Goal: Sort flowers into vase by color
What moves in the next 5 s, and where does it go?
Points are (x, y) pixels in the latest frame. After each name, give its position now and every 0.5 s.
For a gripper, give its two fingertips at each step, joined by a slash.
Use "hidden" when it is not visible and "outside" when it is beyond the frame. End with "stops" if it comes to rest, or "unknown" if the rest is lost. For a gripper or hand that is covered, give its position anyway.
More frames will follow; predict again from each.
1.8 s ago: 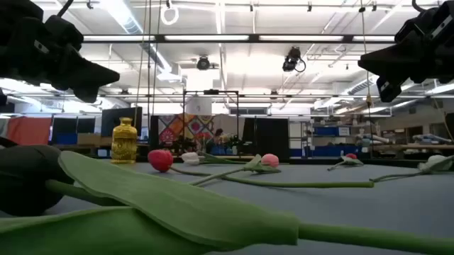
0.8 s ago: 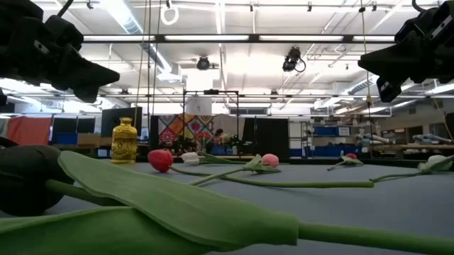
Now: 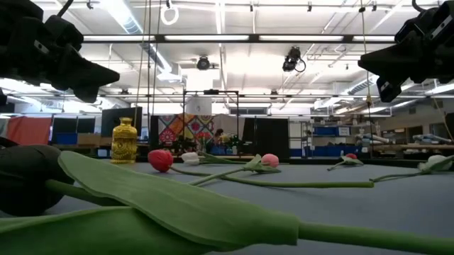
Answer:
robot's left gripper: (118, 79)/(116, 77) (117, 78)/(114, 77) (115, 77)/(113, 76) (119, 76)/(117, 76) (122, 69)/(121, 65) (125, 74)/(126, 70) (125, 79)/(125, 78) (79, 118)/(88, 115) (41, 154)/(59, 156) (57, 170)/(62, 170) (138, 106)/(139, 105)
robot's right gripper: (359, 63)/(357, 67) (359, 63)/(357, 67) (354, 53)/(352, 59) (348, 68)/(348, 73) (343, 104)/(344, 107) (340, 122)/(342, 125) (318, 119)/(323, 126) (307, 117)/(318, 128) (305, 113)/(316, 125) (306, 111)/(316, 123) (280, 64)/(283, 79)

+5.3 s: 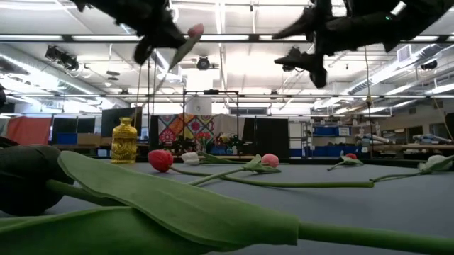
pink tulip: (177, 57) (186, 51) (194, 45) (203, 39) (202, 24) (201, 10) (201, 3) (202, 3) (201, 4) (200, 6) (190, 27)
robot's left gripper: (194, 46)/(194, 45) (199, 31)/(199, 31) (204, 18)/(205, 17) (210, 13)/(210, 12) (206, 8)/(207, 7) (191, 16)/outside (201, 3)/outside (205, 3)/outside (206, 0)/outside (203, 9)/(203, 7) (162, 30)/(166, 21)
robot's right gripper: (268, 37)/(270, 61) (247, 24)/(251, 47) (235, 15)/(238, 38) (199, 20)/(205, 41) (199, 31)/(199, 33) outside outside outside outside outside (190, 13)/(190, 13)

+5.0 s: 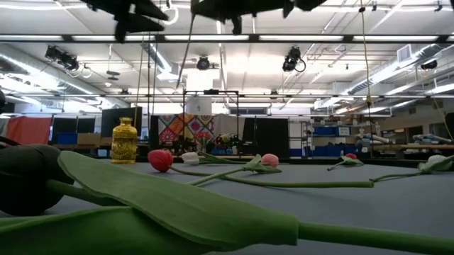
pink tulip: (190, 27) (179, 38) (169, 49) (161, 56) (163, 49) (159, 48) (144, 47) (130, 46) (129, 52) (131, 60) (128, 89)
robot's left gripper: (162, 30)/(166, 21) (127, 42)/(135, 36) (121, 61)/(130, 57) (154, 71)/(163, 68) (158, 65)/(165, 62) (164, 60)/(166, 58) (154, 65)/(154, 65) (134, 59)/(135, 59) (134, 59)/(134, 59) (135, 71)/(135, 71) (130, 91)/(136, 90)
robot's right gripper: (190, 13)/(190, 13) (157, 43)/(157, 43) (156, 56)/(156, 56) (163, 53)/(163, 53) (165, 41)/(165, 42) (163, 42)/(163, 42) (173, 41)/(176, 47) (177, 43)/(181, 49) (177, 45)/(181, 51) (177, 45)/(180, 51) (184, 80)/(189, 87)

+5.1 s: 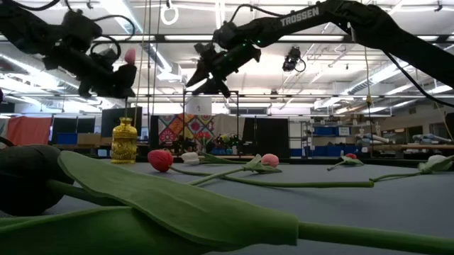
pink tulip: (128, 96) (128, 98) (128, 101) stops
pink tulip: (245, 168) (245, 168) (245, 168) (245, 168) (245, 168) (245, 168) (245, 168) (246, 168) (246, 169) (251, 160) (233, 122)
robot's left gripper: (128, 99)/(135, 97) (108, 107)/(118, 106) (107, 114)/(116, 112) (115, 112)/(124, 107) (131, 94)/(137, 85) (153, 72)/(156, 59) (154, 72)/(158, 58) (142, 82)/(148, 69) (142, 82)/(148, 68) (143, 79)/(148, 64) (171, 47)/(172, 30)
robot's right gripper: (187, 85)/(193, 93) (231, 115)/(236, 120) (244, 122)/(249, 128) (251, 118)/(261, 127) (255, 117)/(270, 126) (275, 134)/(293, 141) (256, 135)/(273, 140) (254, 148)/(272, 151) (253, 171)/(268, 174) (248, 153)/(251, 153) (211, 84)/(212, 84)

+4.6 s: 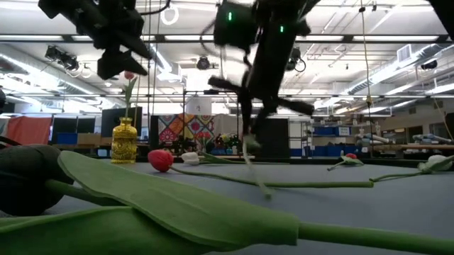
pink tulip: (252, 157) (228, 114) (205, 70) (199, 54) (187, 48) (139, 45) (135, 56) (134, 58) (133, 71) (132, 83) (136, 96)
robot's left gripper: (147, 73)/(151, 58) (175, 49)/(176, 33) (190, 51)/(193, 37) (204, 51)/(206, 42) (197, 48)/(198, 48) (140, 40)/(141, 40) (134, 56)/(134, 56) (135, 51)/(135, 51) (133, 54)/(133, 54) (131, 60)/(133, 59) (120, 70)/(133, 67)
robot's right gripper: (243, 137)/(244, 137) (203, 72)/(204, 73) (188, 37)/(188, 39) (194, 32)/(195, 33) (203, 39)/(206, 48) (209, 48)/(213, 60) (212, 54)/(217, 65) (213, 55)/(218, 65) (213, 54)/(218, 65) (213, 57)/(218, 68) (230, 90)/(240, 102)

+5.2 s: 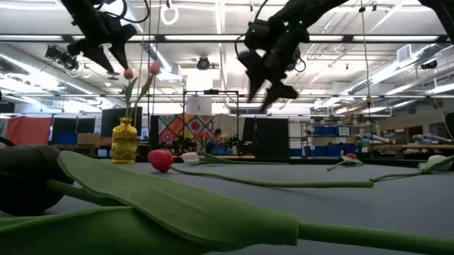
red tulip: (346, 161) (346, 161) (344, 162) (342, 162) (301, 145) (258, 83) (221, 33) (207, 34) (189, 38) (150, 51) (135, 62)
robot's left gripper: (112, 72)/(126, 69) (101, 58)/(116, 53) (109, 61)/(122, 56) (112, 62)/(123, 57) (127, 61)/(136, 56) (180, 54)/(186, 45) (223, 40)/(227, 30) (226, 30)/(227, 30) (182, 52)/(182, 52) (139, 57)/(139, 57) (133, 68)/(133, 68)
robot's right gripper: (253, 106)/(265, 114) (330, 152)/(342, 150) (335, 161)/(350, 161) (336, 167)/(346, 168) (288, 141)/(289, 142) (225, 50)/(225, 51) (219, 22)/(219, 23) (220, 18)/(220, 19) (242, 28)/(244, 35) (246, 37)/(249, 43) (248, 39)/(250, 45)

